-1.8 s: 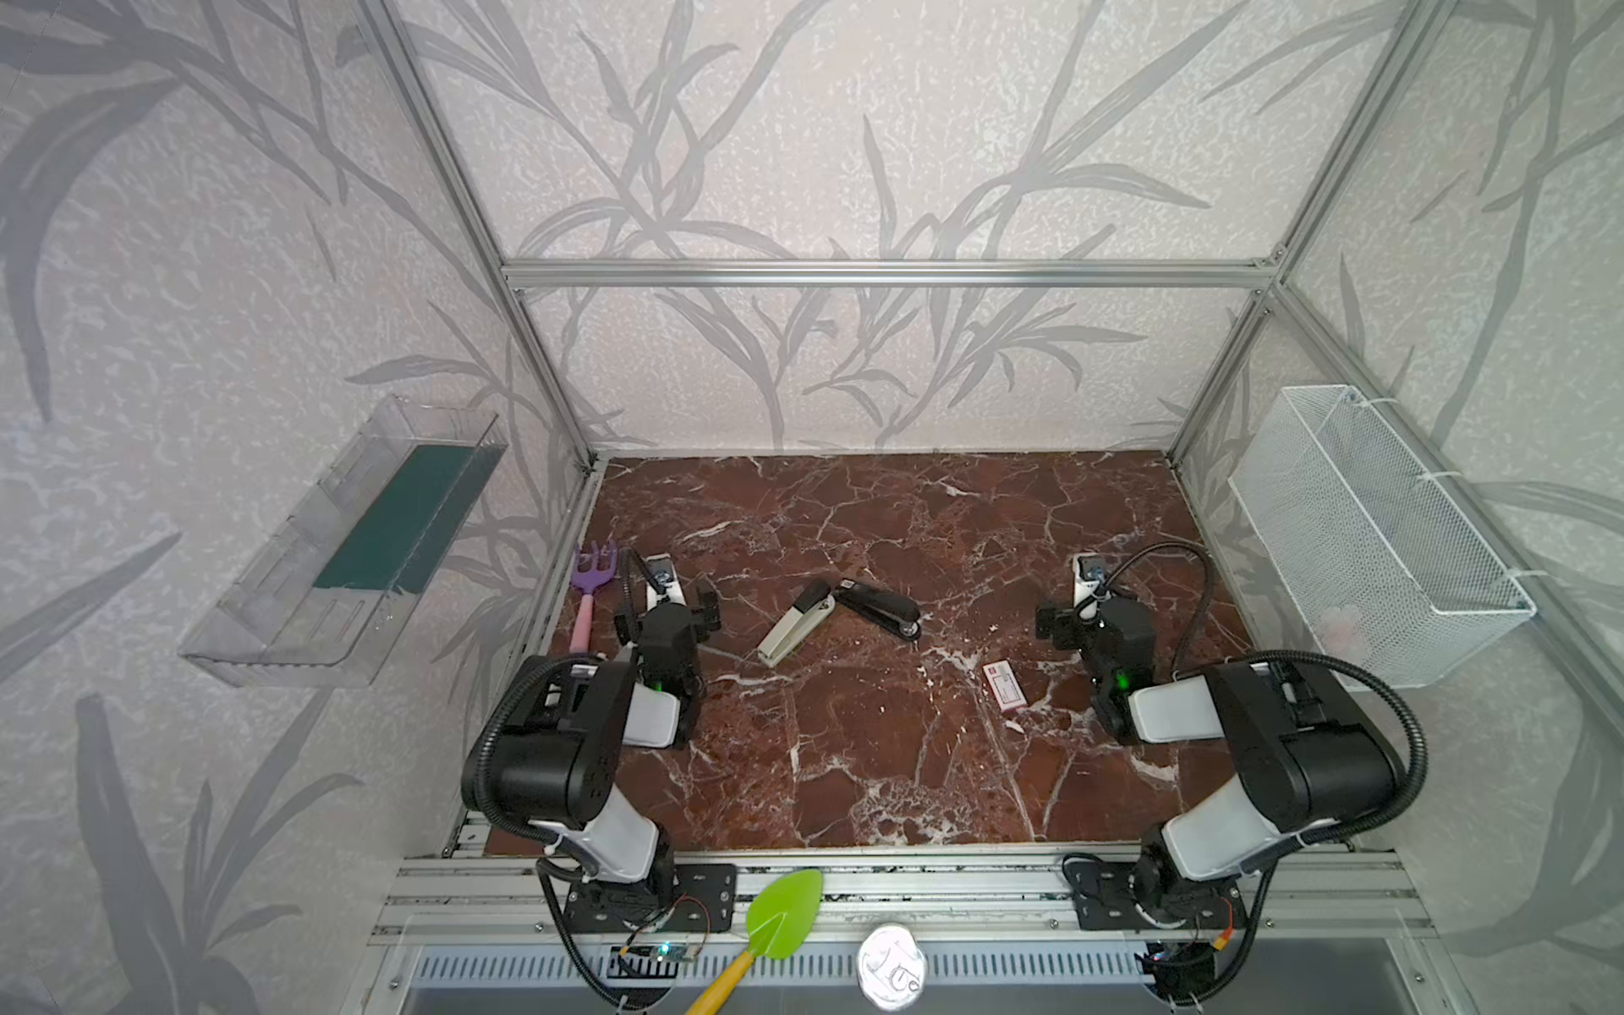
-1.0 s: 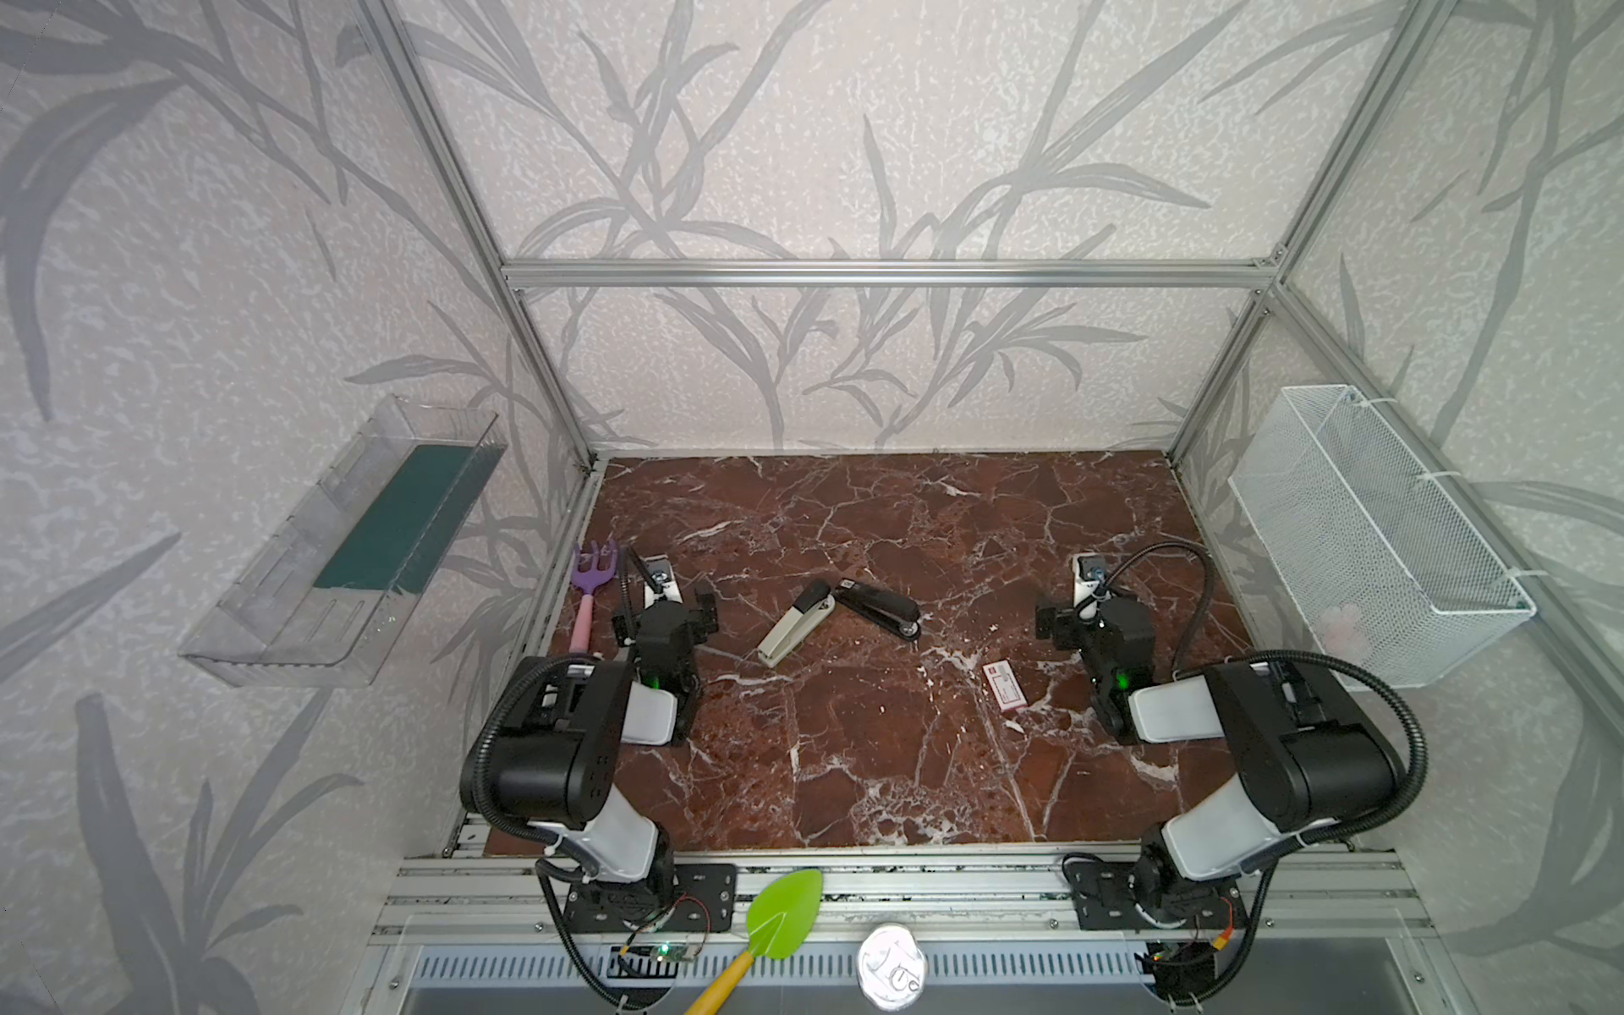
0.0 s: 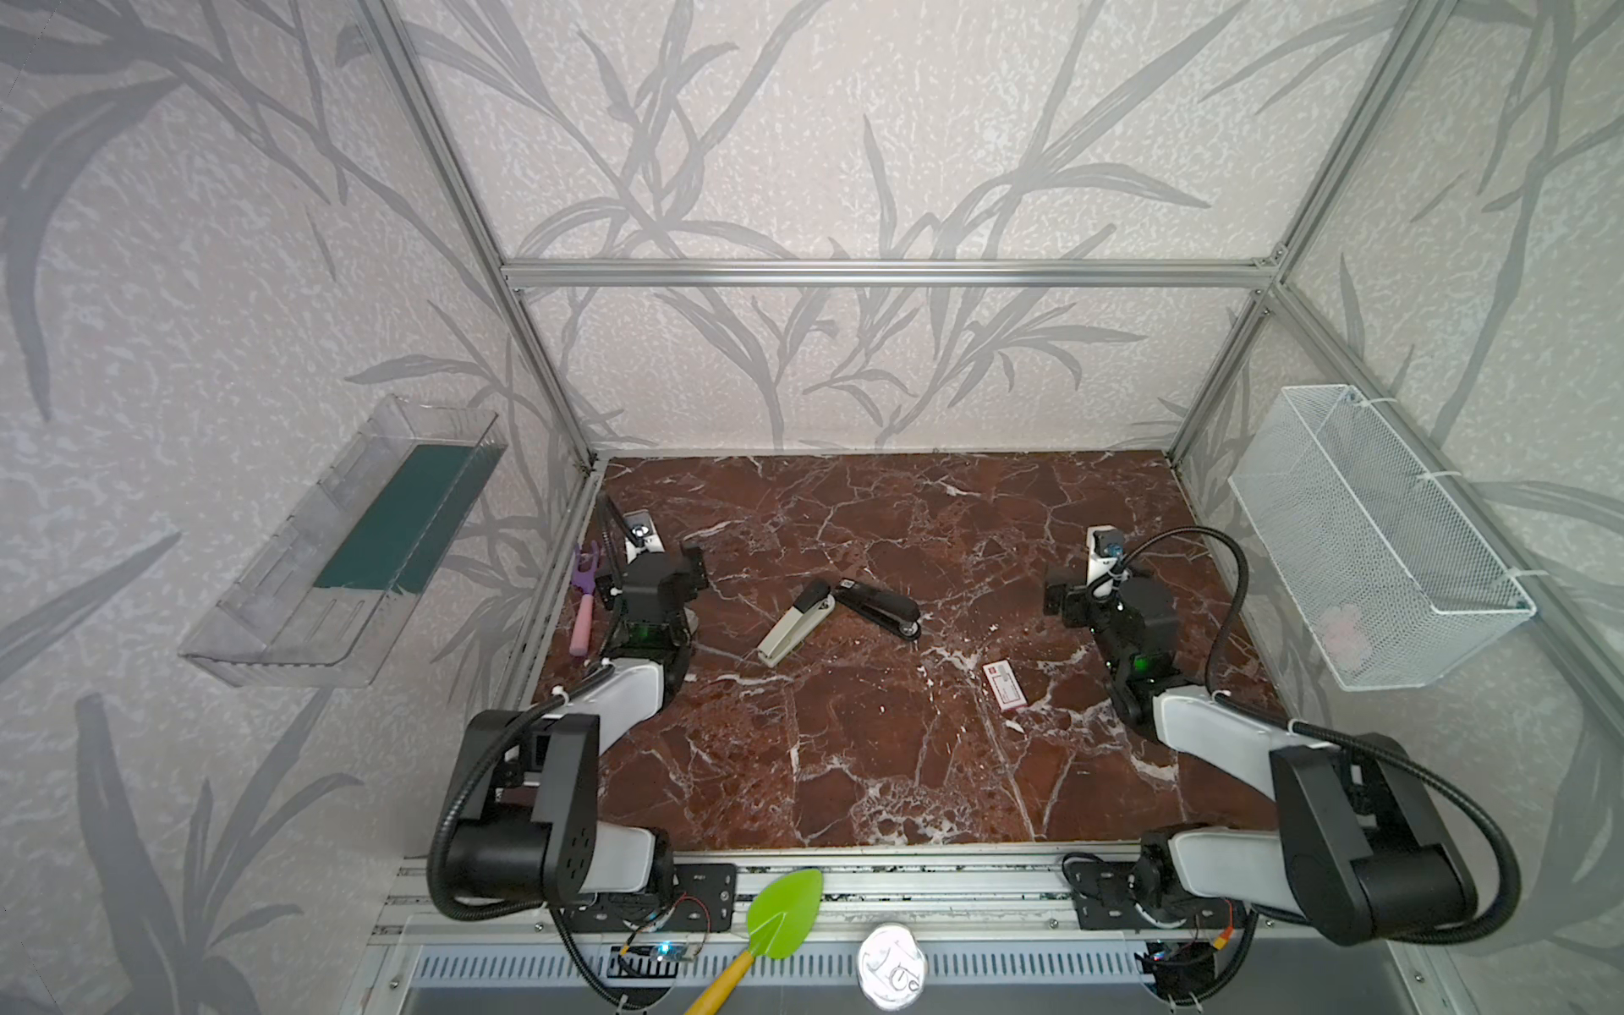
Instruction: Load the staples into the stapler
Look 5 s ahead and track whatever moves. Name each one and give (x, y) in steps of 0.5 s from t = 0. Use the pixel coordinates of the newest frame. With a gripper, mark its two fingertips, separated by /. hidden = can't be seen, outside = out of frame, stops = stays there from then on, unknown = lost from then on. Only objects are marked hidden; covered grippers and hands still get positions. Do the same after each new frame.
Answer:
robot's left gripper: (616, 560)/(679, 544) (649, 564)/(691, 534) (749, 612)/(785, 593) (767, 644)/(804, 627) (773, 652)/(809, 636) (779, 652)/(815, 637) (791, 654)/(827, 641) (837, 617)/(876, 613) (874, 600)/(919, 600) (892, 620)/(936, 620) (904, 615)/(938, 614)
robot's right gripper: (1049, 565)/(1112, 559) (1064, 554)/(1098, 568) (953, 580)/(987, 576) (893, 606)/(924, 593) (882, 611)/(904, 600) (899, 611)/(913, 605) (899, 626)/(921, 621) (936, 632)/(962, 627) (959, 644)/(984, 643) (959, 651)/(984, 652) (961, 661)/(986, 662)

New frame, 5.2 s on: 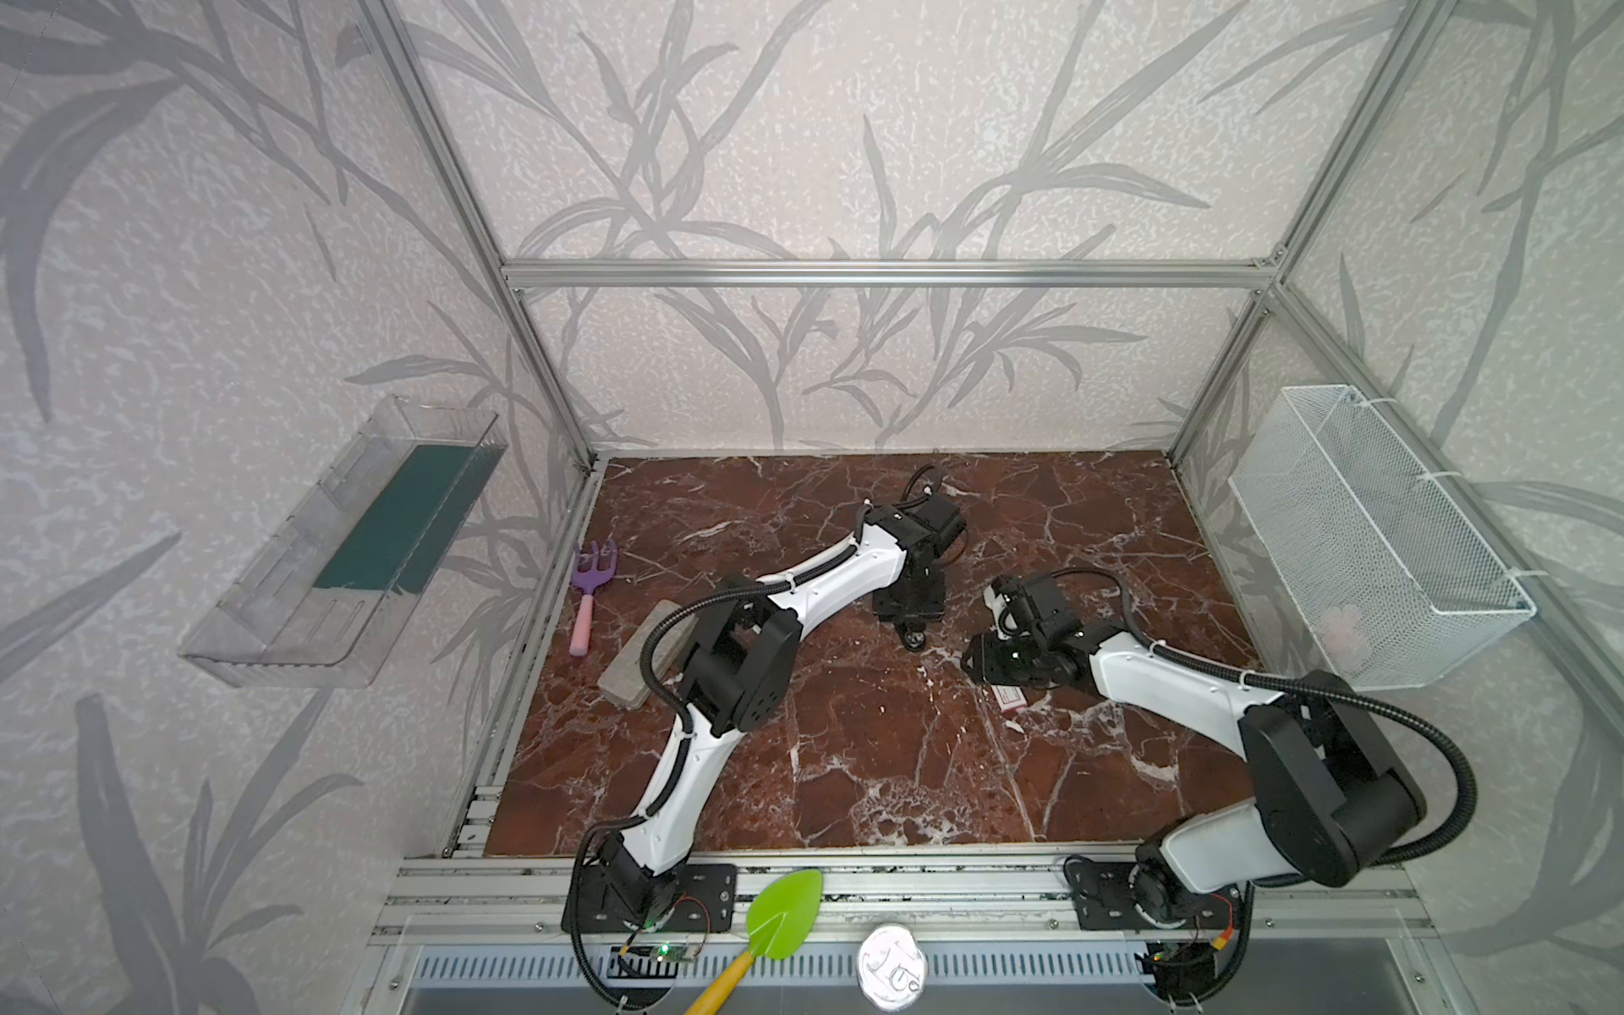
black stapler: (898, 606) (903, 606) (906, 604) (900, 604) (892, 602) (887, 598) (891, 596) (892, 592) (883, 603) (868, 600) (865, 599)
robot's left gripper: (904, 619)/(932, 618) (898, 619)/(921, 620) (900, 611)/(922, 612) (898, 617)/(912, 618) (881, 605)/(896, 604) (882, 605)/(898, 603) (888, 605)/(903, 601) (873, 589)/(887, 584) (835, 551)/(848, 544) (817, 525)/(828, 516) (819, 527)/(829, 517)
robot's right gripper: (962, 664)/(986, 666) (955, 660)/(978, 663) (952, 662)/(975, 665) (937, 654)/(956, 658) (919, 638)/(934, 645) (901, 637)/(911, 641) (891, 628)/(897, 630) (892, 629)/(894, 630) (902, 680)/(904, 679) stops

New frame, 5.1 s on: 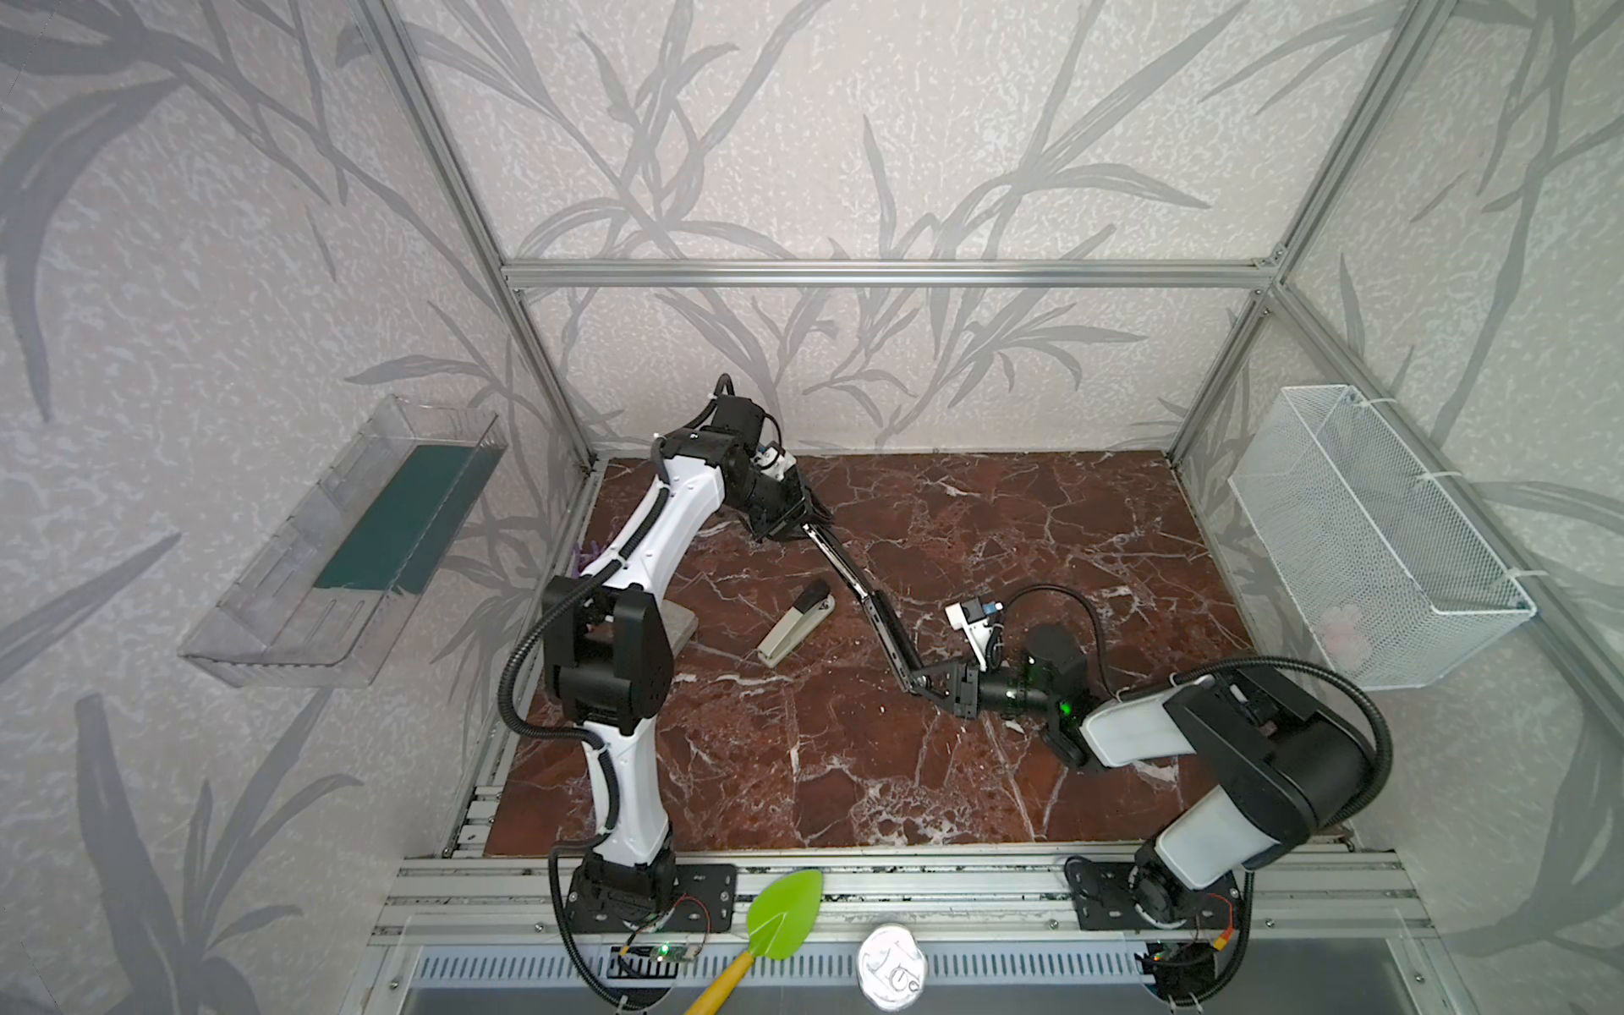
black stapler: (865, 599) (868, 596) (863, 584) (846, 570) (850, 573) stops
robot's right gripper: (905, 684)/(906, 683) (907, 677)/(908, 677) (909, 669)/(911, 670) (912, 671)/(915, 673) (907, 637)/(923, 638) (869, 643)/(893, 631) (872, 630)/(886, 620) (884, 625)/(893, 619) stops

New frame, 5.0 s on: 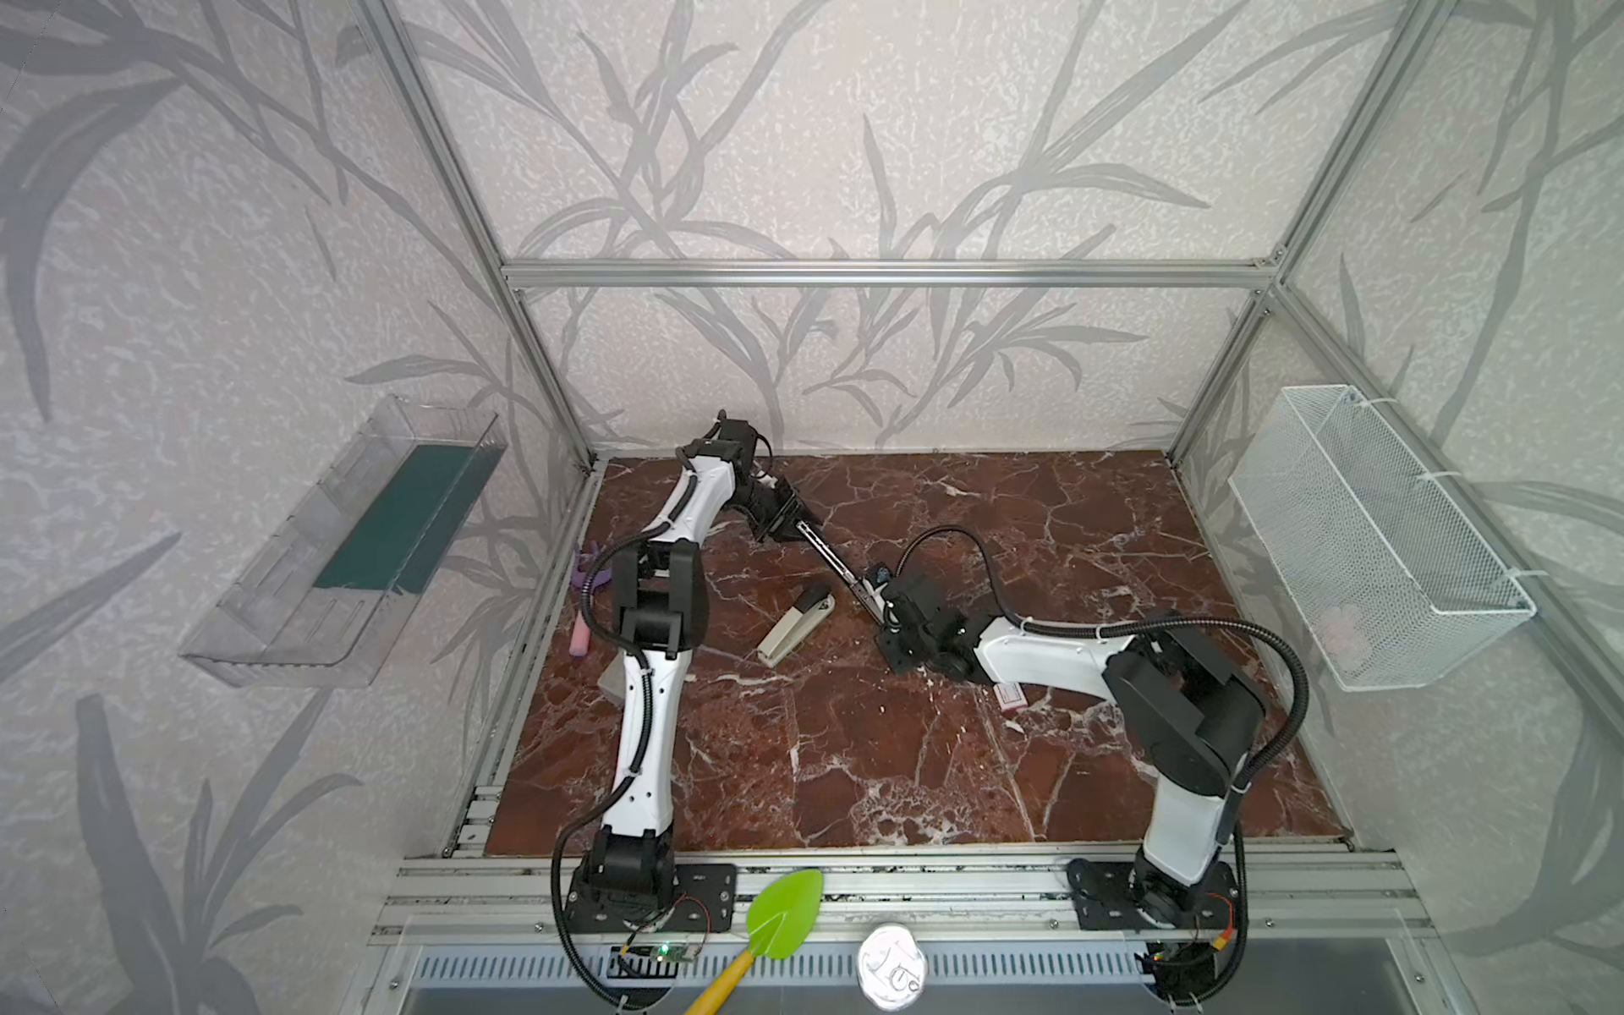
black stapler: (853, 586) (853, 604) (881, 576) stops
beige stapler: (797, 622) (797, 622) (797, 622) (797, 622) (797, 622) (799, 623) (806, 624) (817, 607) (832, 609) (846, 605) (859, 596)
robot's left gripper: (810, 532)/(820, 520) (795, 519)/(807, 501) (787, 523)/(801, 503) (778, 565)/(806, 547) (796, 580)/(830, 587) (805, 585)/(830, 592) (814, 590)/(827, 594) (821, 555)/(835, 560) (838, 564)/(852, 571) (855, 560)/(869, 568) (854, 558)/(868, 565)
robot's right gripper: (883, 637)/(892, 631) (884, 645)/(891, 641) (904, 618)/(912, 615) (907, 617)/(928, 609) (930, 658)/(949, 651) (926, 652)/(944, 646) (922, 651)/(939, 646) (912, 619)/(928, 619) (886, 575)/(896, 580) (874, 564)/(881, 569) (872, 563)/(873, 565)

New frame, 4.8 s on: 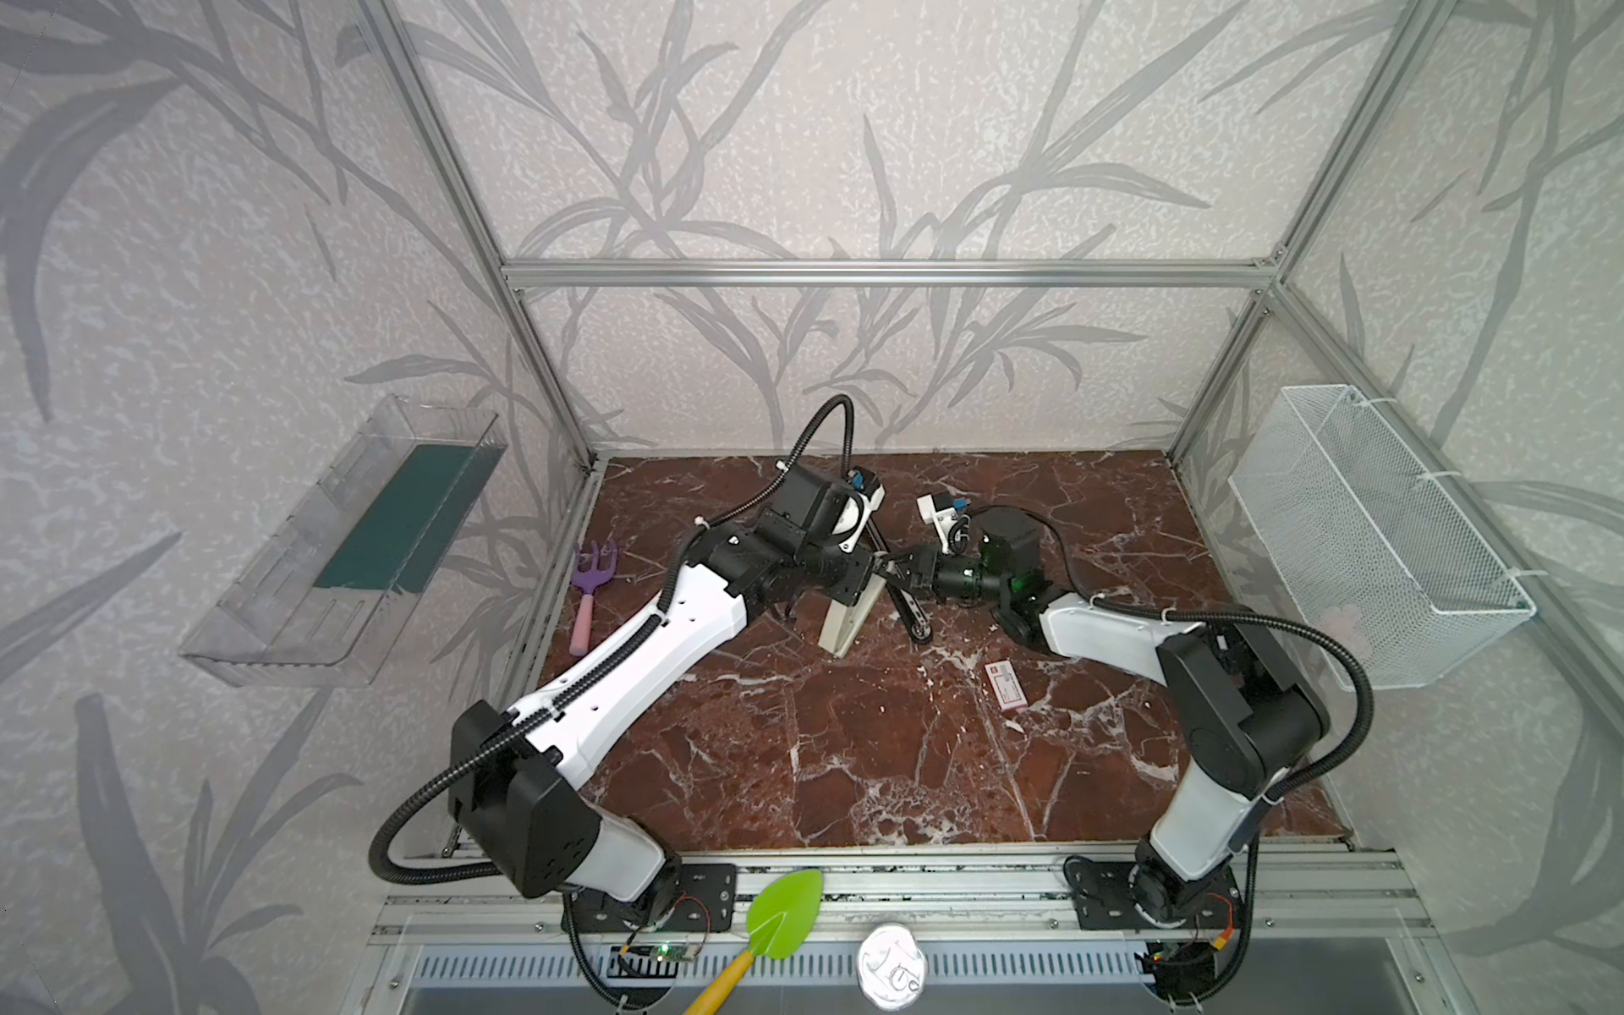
beige stapler: (853, 601) (873, 586) (880, 571) (878, 582) (878, 586) (871, 595) (857, 596) (805, 620) (791, 633) (789, 636) (805, 650)
robot's left gripper: (859, 559)/(873, 567) (836, 554)/(851, 561) (804, 588)/(820, 595) (799, 611)/(814, 616) (798, 613)/(816, 618) (783, 626)/(800, 629) (748, 637)/(767, 637) (742, 625)/(782, 625) (786, 591)/(827, 595) (815, 588)/(840, 593) (833, 593)/(838, 595)
robot's right gripper: (870, 567)/(871, 568) (894, 545)/(895, 546) (931, 517)/(931, 520) (936, 532)/(936, 534) (941, 537)/(941, 539) (936, 551)/(936, 553) (928, 552)/(928, 555) (856, 560)/(857, 562) (845, 566)/(845, 568) stops

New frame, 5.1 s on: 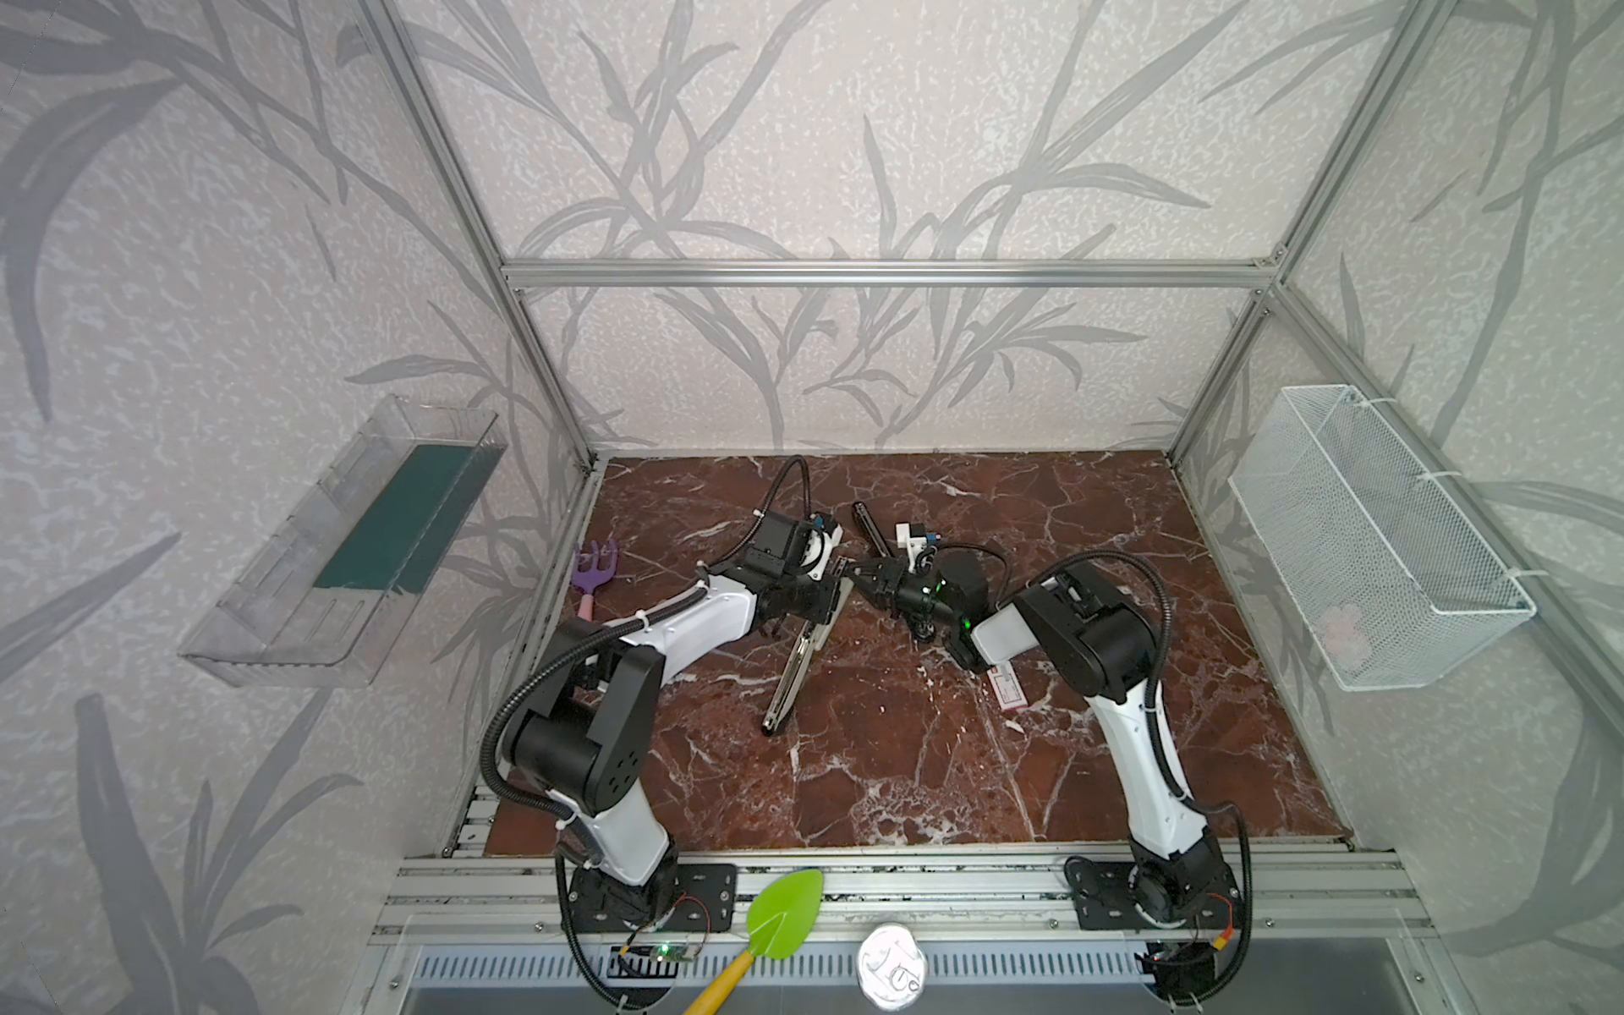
beige stapler: (807, 652) (802, 657) (820, 665) (820, 665) (822, 664) (822, 650) (830, 625) (839, 610) stops
robot's left gripper: (832, 593)/(837, 594) (832, 607)/(837, 610) (853, 617)/(862, 623) (831, 616)/(855, 631) (827, 714)/(856, 723) (795, 700)/(824, 705) (781, 630)/(808, 631) (789, 597)/(815, 598) (780, 595)/(809, 594) (791, 610)/(824, 607) (841, 637)/(872, 638)
robot's right gripper: (844, 567)/(845, 573) (880, 563)/(882, 572) (892, 569)/(897, 577) (896, 566)/(905, 573) (847, 563)/(859, 563) (856, 595)/(869, 595) (874, 627)/(888, 627) (869, 625)/(884, 626) (876, 613)/(893, 612) (977, 624)/(1013, 624) (985, 658)/(1019, 662)

